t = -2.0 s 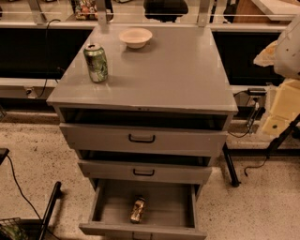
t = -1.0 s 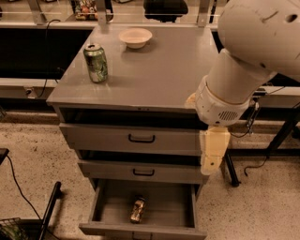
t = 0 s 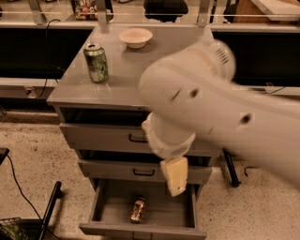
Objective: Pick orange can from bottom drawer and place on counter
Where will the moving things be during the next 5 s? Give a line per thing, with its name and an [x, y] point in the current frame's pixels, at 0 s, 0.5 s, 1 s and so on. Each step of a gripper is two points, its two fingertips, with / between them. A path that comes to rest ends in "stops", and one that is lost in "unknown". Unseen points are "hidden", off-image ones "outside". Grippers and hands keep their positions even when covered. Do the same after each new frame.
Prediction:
robot gripper with yellow fingers: [142, 126]/[176, 195] [135, 134]/[172, 200] [125, 145]/[161, 199] [116, 151]/[151, 194] [113, 149]/[151, 190] [113, 152]/[154, 189] [114, 158]/[155, 191] [112, 159]/[152, 189] [110, 169]/[150, 195] [111, 171]/[150, 198] [112, 182]/[150, 206]

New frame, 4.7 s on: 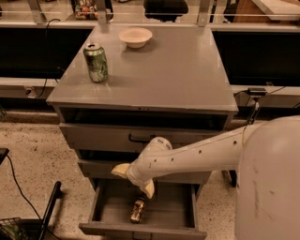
robot gripper with yellow fingers: [112, 172]/[150, 198] [112, 183]/[150, 207] [113, 187]/[150, 210] [111, 192]/[147, 212] [113, 196]/[148, 215] [118, 198]/[152, 216] [123, 198]/[155, 216] [121, 201]/[153, 217] [121, 204]/[149, 217] [123, 208]/[144, 217] [124, 211]/[138, 217]

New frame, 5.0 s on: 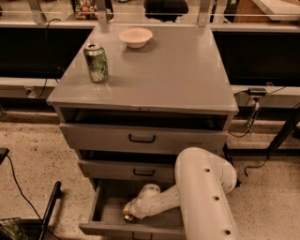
orange can: [133, 210] [132, 208] [130, 206] [132, 203] [133, 200] [132, 197] [135, 191] [132, 187] [130, 182] [133, 170] [136, 145]
robot gripper with yellow fingers: [124, 211]/[138, 217] [123, 208]/[135, 213] [121, 206]/[131, 210] [124, 203]/[131, 208] [125, 201]/[130, 206] [127, 199]/[130, 204] [130, 193]/[132, 199] [128, 190]/[130, 195] [127, 186]/[128, 191] [129, 174]/[131, 179] [131, 149]/[134, 155]

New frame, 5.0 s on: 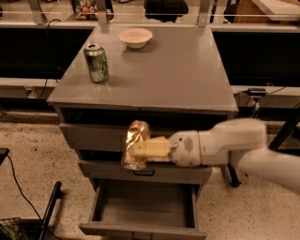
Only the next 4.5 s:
orange can: [136, 145] [146, 109] [162, 76] [170, 76] [177, 75] [182, 75] [183, 73] [175, 74] [153, 81] [135, 81]
robot gripper with yellow fingers: [131, 149]/[134, 155] [141, 108]/[145, 120] [156, 71]/[165, 89] [162, 69]/[172, 88] [167, 67]/[178, 87] [171, 65]/[183, 86] [172, 63]/[184, 85] [171, 56]/[189, 87] [171, 42]/[202, 97] [181, 33]/[210, 92]

